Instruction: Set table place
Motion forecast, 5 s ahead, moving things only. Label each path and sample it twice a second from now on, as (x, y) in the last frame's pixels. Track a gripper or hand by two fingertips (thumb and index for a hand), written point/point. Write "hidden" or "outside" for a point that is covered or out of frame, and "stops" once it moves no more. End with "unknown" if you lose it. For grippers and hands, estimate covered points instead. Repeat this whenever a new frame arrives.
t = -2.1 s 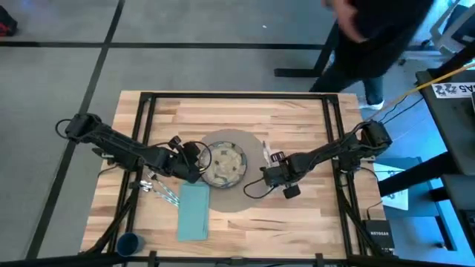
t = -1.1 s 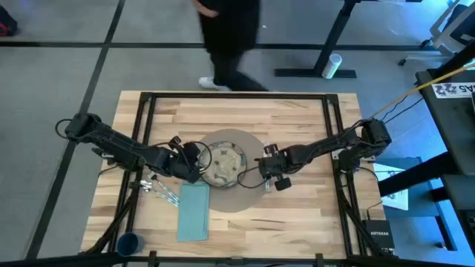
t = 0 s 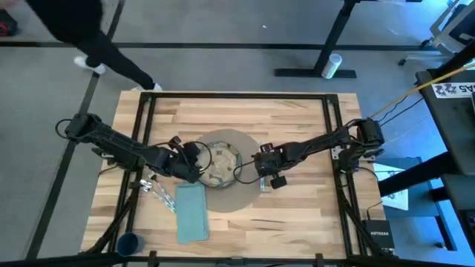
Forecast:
right gripper: (259, 168)/(263, 168) (259, 168)/(263, 168) (259, 168)/(263, 168) (258, 168)/(262, 168) (258, 167)/(262, 168) (258, 165)/(262, 166) (258, 163)/(263, 164) (258, 162)/(263, 163) (258, 161)/(263, 162) stops

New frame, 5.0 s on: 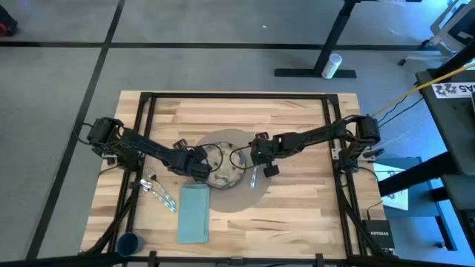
table knife with teal handle: (257, 165) (257, 165) (257, 165) (256, 165) (255, 165) (254, 165) (254, 166) (260, 167) (274, 165) (279, 164) (279, 164)
patterned plate: (222, 165) (222, 165) (222, 165) (222, 165) (222, 165) (220, 166) (220, 166) (226, 166) (240, 162) (246, 161) (246, 161)
round gray placemat: (230, 171) (230, 171) (230, 171) (230, 171) (230, 171) (228, 171) (228, 171) (234, 171) (246, 168) (251, 167) (251, 167)
right gripper: (255, 159)/(260, 159) (256, 159)/(260, 159) (255, 156)/(260, 157) (255, 154)/(260, 155) (255, 154)/(259, 154) (252, 153)/(257, 154) (253, 155)/(257, 156) (259, 158)/(263, 158) (269, 157)/(275, 158) (275, 155)/(282, 155) (272, 164)/(283, 165)

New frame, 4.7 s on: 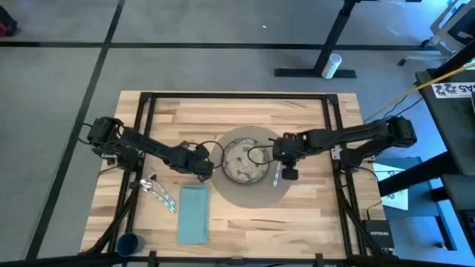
table knife with teal handle: (279, 164) (279, 164) (279, 164) (279, 163) (278, 163) (272, 161) (266, 163) stops
patterned plate: (246, 161) (246, 161) (246, 161) (246, 161) (246, 161) (243, 167) stops
right gripper: (274, 156)/(283, 157) (271, 170)/(283, 170) (272, 169)/(282, 169) (272, 169)/(282, 168) (272, 168)/(280, 167) (270, 168)/(277, 166) (265, 168)/(271, 166) stops

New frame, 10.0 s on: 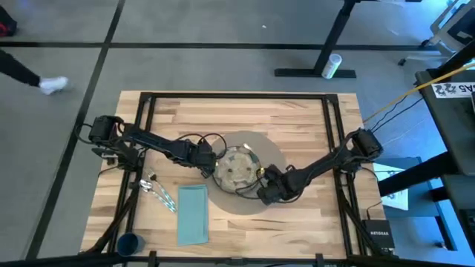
patterned plate: (237, 170) (237, 171) (233, 173) (231, 173) (231, 173) (231, 173) (231, 172) (230, 171) (229, 170) stops
round gray placemat: (245, 173) (245, 175) (241, 177) (238, 177) (238, 177) (238, 177) (238, 177) (238, 176) stops
right gripper: (262, 177)/(269, 174) (263, 183)/(269, 179) (260, 185)/(267, 181) (259, 186)/(267, 183) (256, 182)/(263, 179) (250, 176)/(259, 173) (250, 171)/(258, 169) (252, 168)/(260, 166) (252, 165)/(259, 164) (251, 162)/(258, 161) (249, 155)/(256, 154)
hand on the left: outside (38, 62)/(40, 67) (99, 59)/(100, 65) (185, 58)/(184, 64) outside outside outside outside outside outside outside
hand on the right: outside (80, 3)/(86, 10) outside outside outside (343, 53)/(344, 60) (375, 45)/(376, 53) (388, 45)/(388, 54) (384, 43)/(384, 52) (381, 40)/(381, 49) (381, 38)/(381, 47)

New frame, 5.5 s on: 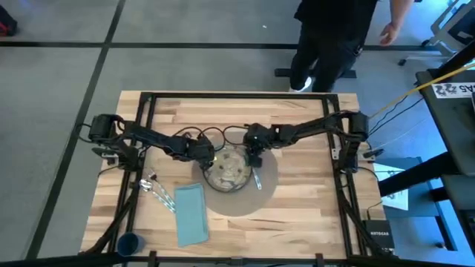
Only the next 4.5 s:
right gripper: (246, 147)/(254, 146) (245, 147)/(252, 146) (248, 147)/(256, 147) (251, 154)/(258, 154) (250, 167)/(257, 167) (250, 172)/(258, 172) (252, 171)/(260, 171) (256, 172)/(263, 172) (259, 171)/(266, 171) (260, 170)/(268, 170)
hand on the right: (381, 36)/(381, 45) (388, 55)/(385, 63) outside outside outside outside outside outside outside outside

